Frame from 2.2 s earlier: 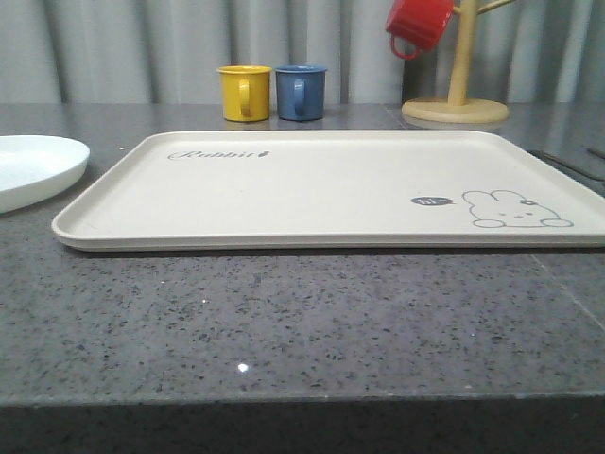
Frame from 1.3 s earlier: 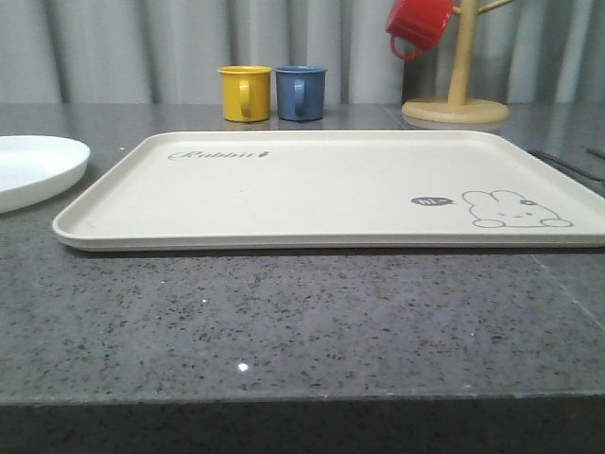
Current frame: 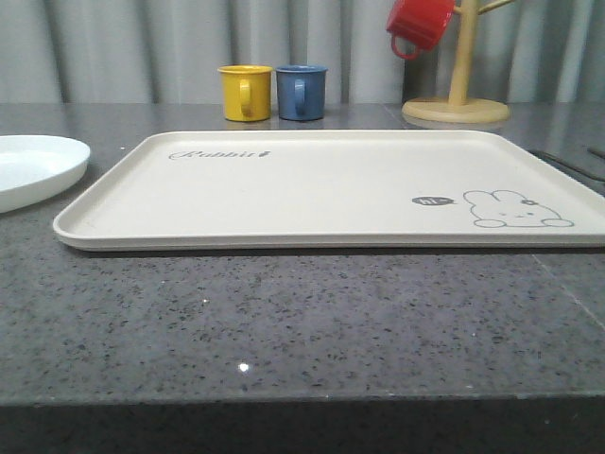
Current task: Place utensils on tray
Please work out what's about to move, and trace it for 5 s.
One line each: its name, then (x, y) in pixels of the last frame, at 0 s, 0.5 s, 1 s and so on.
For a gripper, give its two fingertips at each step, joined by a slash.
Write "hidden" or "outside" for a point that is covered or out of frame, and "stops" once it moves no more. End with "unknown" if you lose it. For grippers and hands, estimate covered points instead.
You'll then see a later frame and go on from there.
white plate: (36, 171) (36, 171) (36, 171) (36, 171) (36, 171) (36, 171) (40, 124) (112, 73) (213, 109) (220, 134) (227, 160)
robot's left gripper: outside outside outside outside outside/(26, 108) (2, 188)/(32, 202) (12, 166)/(15, 167) outside (291, 151)/(292, 152) (281, 151)/(303, 170) (203, 15)/(207, 17)

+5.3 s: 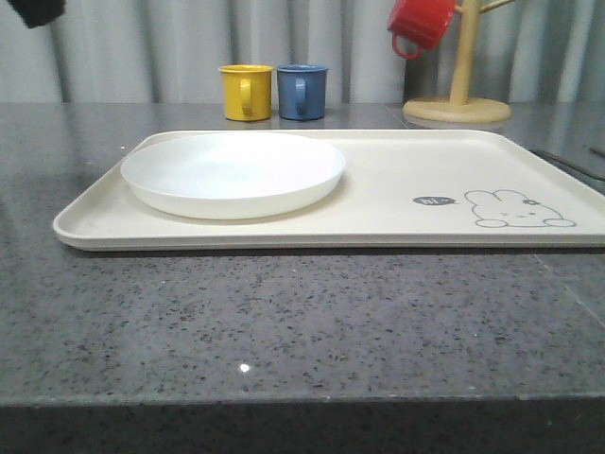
metal fork: (574, 167) (574, 167) (574, 167) (574, 167) (574, 167) (574, 167) (574, 167) (574, 167) (579, 164) (577, 110) (456, 130)
robot's right gripper: outside outside outside outside outside outside outside (581, 166)/outside (594, 177)/outside outside (447, 100)/(455, 101)

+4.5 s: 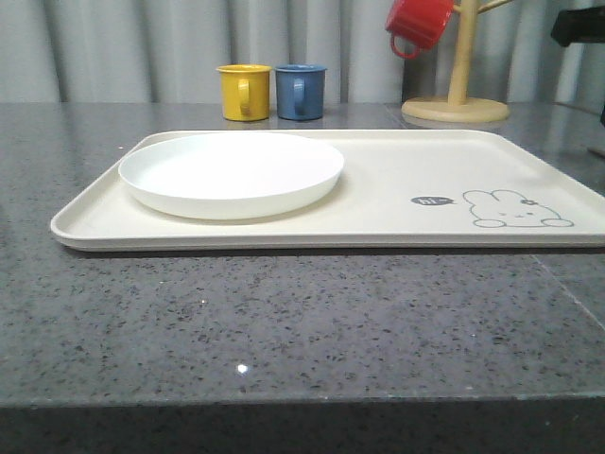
metal fork: (583, 109) (463, 129) (406, 167) (402, 187) stops
pair of metal chopsticks: (597, 152) (597, 152) (597, 152) (597, 152) (597, 152) (597, 152) (597, 152) (597, 152) (596, 97) (568, 96) (481, 161)
robot's right gripper: outside (457, 97)/(465, 98) (388, 156)/(396, 156) (385, 169)/(404, 171) (456, 78)/(498, 79) outside outside outside outside (596, 85)/outside (463, 170)/(481, 171)

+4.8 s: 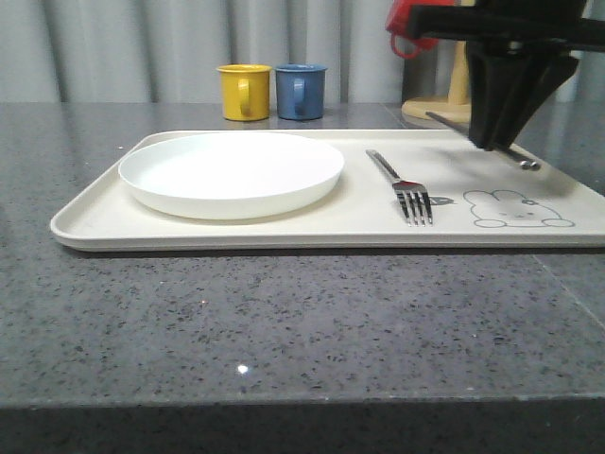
pair of metal chopsticks: (488, 142) (471, 187) stops
metal spoon: hidden hidden hidden hidden hidden hidden hidden hidden (583, 44) (564, 101) (543, 175)
robot's right gripper: (483, 138)/(501, 139) (469, 183)/(487, 184) (464, 165)/(501, 166) outside outside outside outside outside outside (529, 107)/(537, 107) (521, 161)/(529, 161)

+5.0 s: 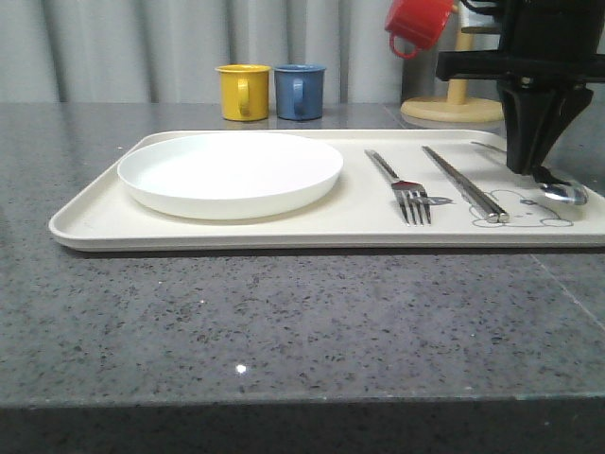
metal spoon: (544, 178) (546, 184) (548, 187) stops
robot's right gripper: (522, 163)/(530, 163) (519, 169)/(536, 169) (510, 169)/(544, 170) (497, 168)/(541, 171) (515, 58)/(561, 61) outside outside outside outside stops

